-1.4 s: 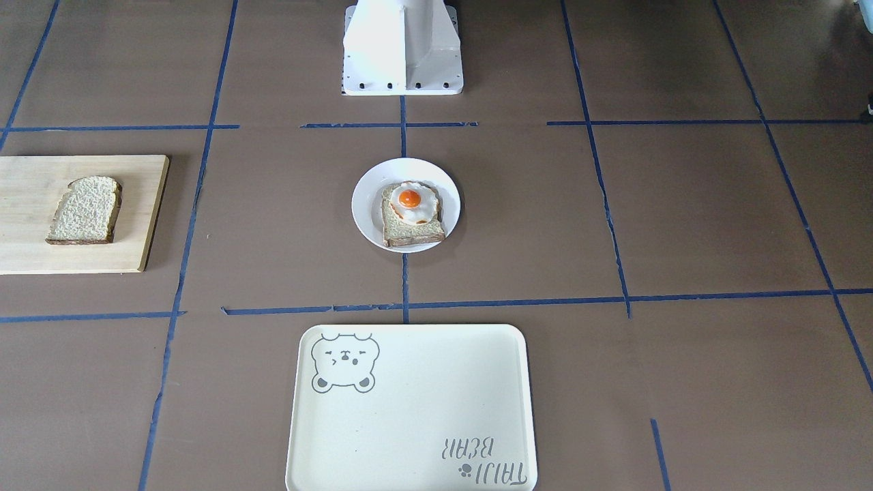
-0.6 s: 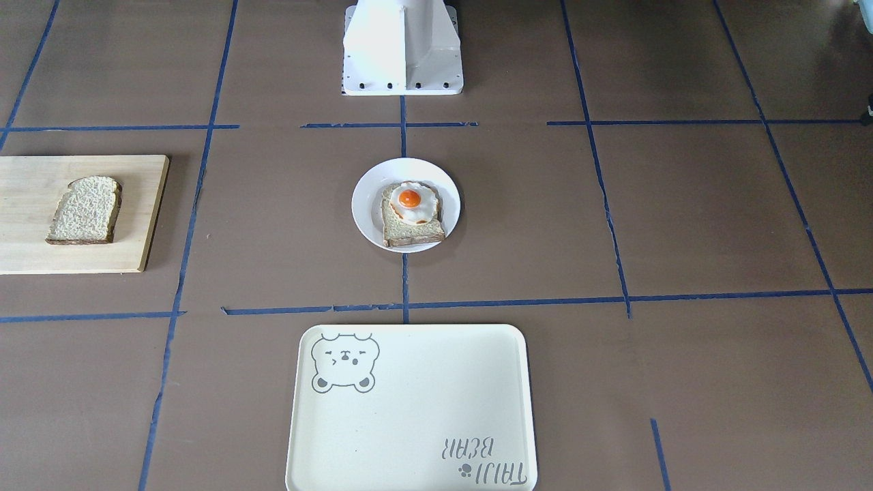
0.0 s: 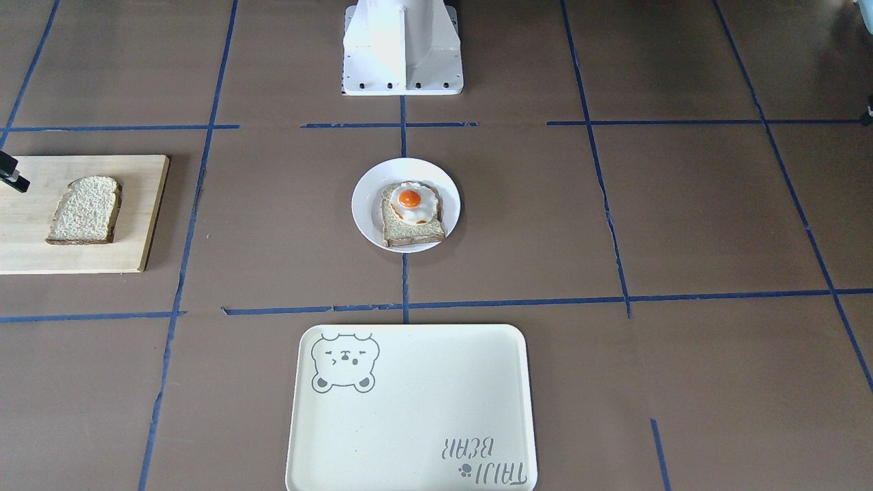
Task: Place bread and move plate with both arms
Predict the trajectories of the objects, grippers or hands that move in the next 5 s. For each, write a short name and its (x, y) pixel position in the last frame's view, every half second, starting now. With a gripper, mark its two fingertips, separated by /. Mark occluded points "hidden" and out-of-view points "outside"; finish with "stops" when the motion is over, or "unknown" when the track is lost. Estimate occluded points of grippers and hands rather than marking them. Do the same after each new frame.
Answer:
plain bread slice: (86, 210) (86, 210) (86, 210) (86, 210) (86, 210) (86, 210) (95, 209) (121, 203) (161, 194) (252, 189) (345, 191)
robot's right gripper: (26, 189)/outside (72, 192)/(34, 196) (81, 191)/(47, 194) (88, 192)/(58, 194) (87, 194)/(61, 196) (78, 198)/(67, 198) (75, 197)/(73, 197) (89, 187)/(87, 187) (120, 171)/(118, 172) (220, 171)/(219, 172) (336, 167)/(335, 168)

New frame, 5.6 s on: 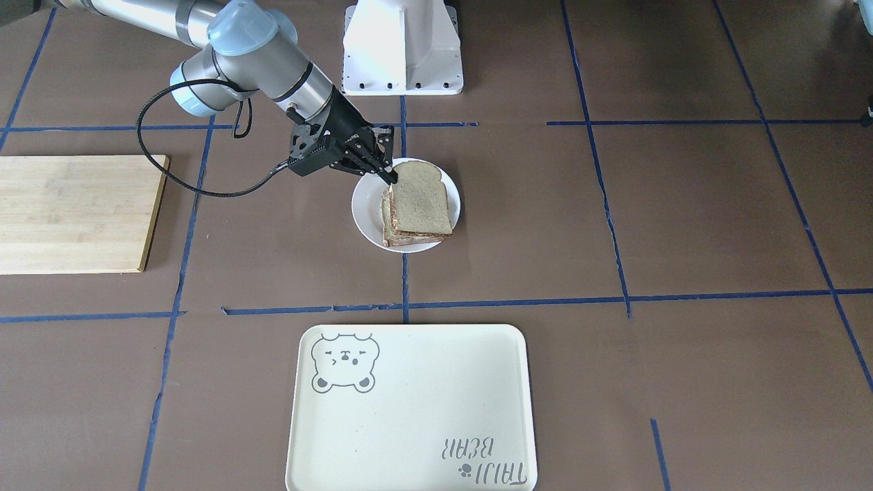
robot's left gripper: outside/(863, 122) outside/(863, 122) outside/(863, 122) outside/(863, 122) outside/(863, 122) outside/(866, 129) outside outside/(872, 171) (814, 187)/(768, 171) (669, 187)/(632, 173) (557, 180)/(523, 165)
robot's right gripper: (395, 181)/(394, 181) (395, 189)/(394, 189) (389, 191)/(388, 191) (396, 187)/(379, 193) (377, 198)/(336, 206) (276, 233)/(227, 241) (83, 249)/(24, 266) outside outside stops

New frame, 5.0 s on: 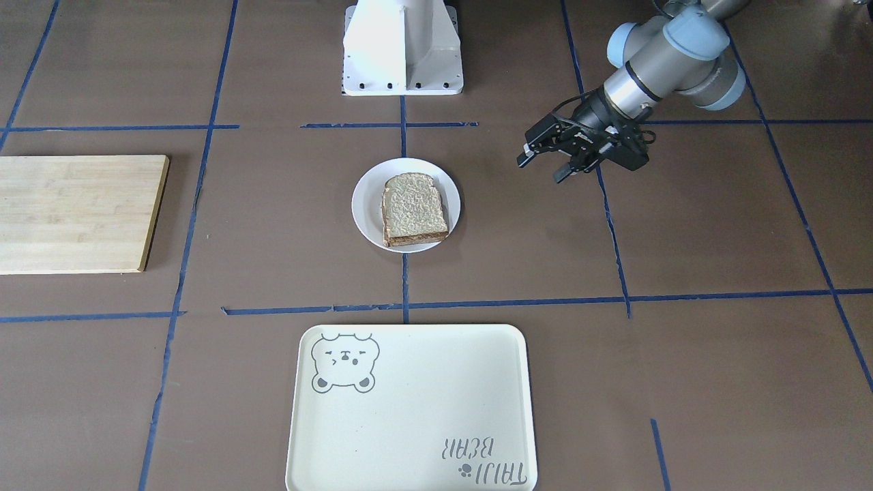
plain bread slice: (413, 207) (413, 207) (413, 207) (412, 208) (410, 208) (408, 209) (404, 209) (398, 210) (397, 230) (403, 273) (409, 316)
round white plate: (405, 205) (405, 205) (405, 205) (404, 205) (403, 205) (402, 206) (398, 206) (393, 207) (392, 226) (396, 266) (399, 306)
bread slice with fried egg: (412, 214) (412, 214) (412, 214) (411, 214) (410, 215) (408, 215) (404, 216) (398, 217) (398, 236) (404, 278) (409, 320)
robot's left gripper: (553, 179)/(520, 165) (493, 181)/(465, 166) (466, 192)/(442, 180) (456, 196)/(437, 188) (452, 198)/(438, 193) (447, 199)/(436, 195) (441, 201)/(432, 198) (434, 200)/(432, 199) (432, 197)/(430, 197) (440, 211)/(439, 210) (445, 276)/(443, 276)

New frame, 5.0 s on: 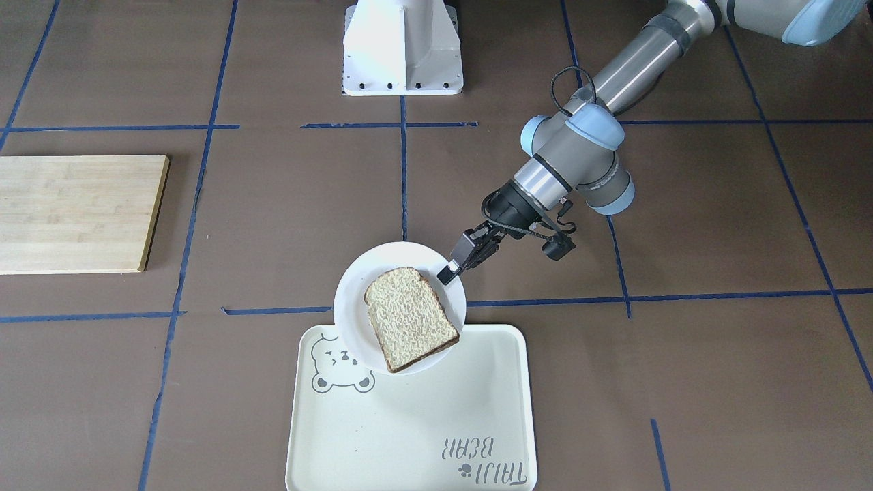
plain bread slice: (409, 318) (416, 349) (422, 380) (427, 405) stops
round white plate: (400, 308) (406, 340) (412, 371) (417, 396) stops
bread slice with fried egg: (409, 322) (416, 353) (422, 384) (427, 409) stops
robot's left gripper: (444, 279)/(443, 279) (443, 343)/(442, 344) (460, 361)/(457, 363) (526, 330)/(502, 343) (612, 271)/(572, 271) (734, 197)/(681, 187) (848, 144)/(794, 133) outside/(859, 119) outside/(866, 118) outside/(870, 119) outside/(871, 122)

